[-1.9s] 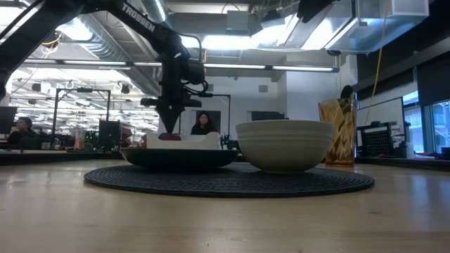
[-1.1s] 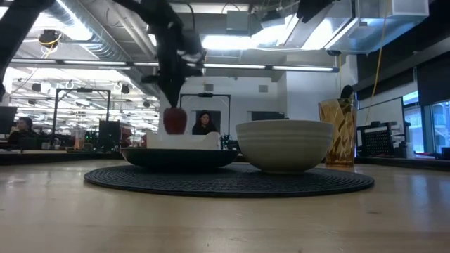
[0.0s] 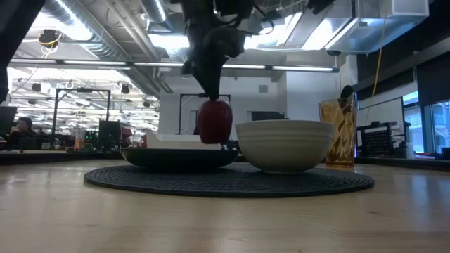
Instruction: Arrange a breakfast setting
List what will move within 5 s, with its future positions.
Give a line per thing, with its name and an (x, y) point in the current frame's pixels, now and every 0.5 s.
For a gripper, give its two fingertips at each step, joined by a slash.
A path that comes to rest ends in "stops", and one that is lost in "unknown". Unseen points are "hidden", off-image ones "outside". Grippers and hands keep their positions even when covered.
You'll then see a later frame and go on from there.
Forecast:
red apple: (214, 122) (212, 133) (210, 138) stops
robot's left gripper: (214, 100)/(214, 100) (213, 112)/(213, 112) (211, 113)/(215, 111) (213, 71)/(217, 67) (189, 36)/(193, 32) (173, 57)/(175, 54) (171, 62)/(173, 60) (172, 62)/(172, 61) (175, 61)/(175, 61) (175, 62)/(175, 61) (170, 52)/(171, 52)
robot's right gripper: (309, 11)/(314, 15) (315, 13)/(320, 17) (315, 13)/(320, 17) (301, 26)/(309, 31) (267, 93)/(275, 95) (267, 121)/(275, 121) (267, 134)/(268, 134) (239, 108)/(239, 108) (241, 126)/(242, 126) (245, 111)/(254, 114) (274, 80)/(282, 81)

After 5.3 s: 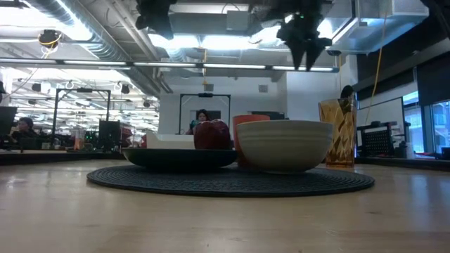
metal spoon: (340, 121) (340, 121) (339, 118) (334, 102) (326, 86) (289, 35) (258, 13) (237, 16) (229, 17) stops
amber drinking glass: (338, 133) (338, 133) (337, 133) (333, 133) (326, 133) stops
robot's left gripper: (172, 40)/(173, 40) (185, 55)/(185, 54) (204, 46)/(205, 46) (204, 46)/(204, 46) (206, 44)/(207, 43) (228, 5)/(229, 3) outside (233, 11)/(235, 1) (234, 13)/(234, 12) (232, 17)/(234, 10) (232, 16)/(234, 7)
robot's right gripper: (297, 70)/(307, 71) (346, 83)/(354, 84) (342, 99)/(350, 99) (351, 86)/(351, 86) (344, 54)/(344, 54) (323, 21)/(323, 21) (263, 5)/(263, 5) (256, 6)/(256, 6) (253, 2)/(253, 2) stops

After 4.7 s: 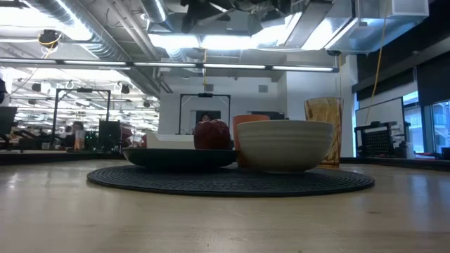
red apple: (212, 139) (212, 139) (212, 139) (212, 139) (212, 139) (212, 139) (212, 139) (216, 139) (221, 140) (221, 140) (226, 140)
metal spoon: (226, 13) (228, 20) (227, 14) (198, 37) (162, 68) (113, 114) (112, 138) (124, 145) (128, 146) (127, 151) (124, 161)
dark green plate: (181, 159) (181, 159) (181, 159) (181, 159) (181, 159) (181, 159) (181, 159) (186, 159) (195, 160) (196, 160) (201, 159)
white ribbed bowl: (285, 145) (285, 145) (285, 145) (285, 145) (285, 145) (285, 145) (285, 145) (291, 145) (299, 145) (299, 145) (304, 146)
robot's left gripper: (230, 19)/(234, 11) (231, 17)/(234, 8) (231, 16)/(234, 8) (232, 12)/(233, 11) (184, 65)/(184, 65) (121, 122)/(121, 121) (126, 148)/(126, 148) (146, 152)/(146, 152) (141, 154)/(142, 153) (140, 154)/(141, 154) (139, 166)/(141, 165)
robot's right gripper: (253, 3)/(253, 3) (251, 5)/(251, 5) (248, 2)/(248, 2) outside (267, 15)/(271, 20) (270, 11)/(274, 16) (268, 10)/(273, 15) (269, 11)/(274, 16) (270, 11)/(274, 16) (273, 14)/(278, 19) (275, 15)/(279, 20)

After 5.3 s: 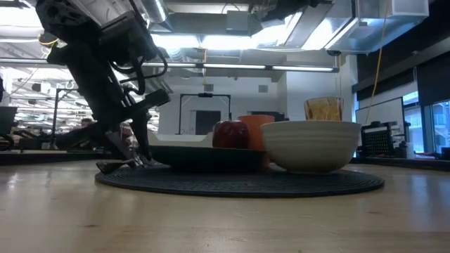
metal spoon: (127, 162) (136, 165) stops
robot's left gripper: (135, 167)/(148, 161) (135, 145)/(152, 134) (152, 86)/(161, 71) outside outside (122, 6)/(121, 6) (117, 40)/(117, 40) (110, 52)/(110, 52) (106, 59)/(106, 59) stops
robot's right gripper: (277, 15)/(281, 20) (277, 15)/(281, 20) (278, 9)/(281, 15) outside outside (334, 4)/(334, 4) (339, 31)/(339, 31) (347, 35)/(347, 36) (361, 33)/(361, 33) (363, 34)/(363, 34) (368, 26)/(368, 26)

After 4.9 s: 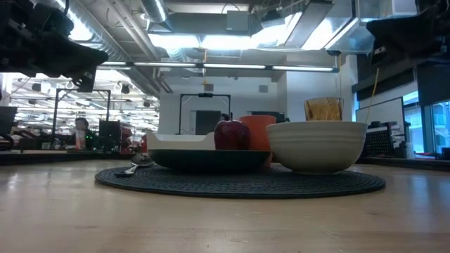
robot's right gripper: (366, 26)/(366, 26) (364, 34)/(364, 34) (355, 62)/(355, 62) stops

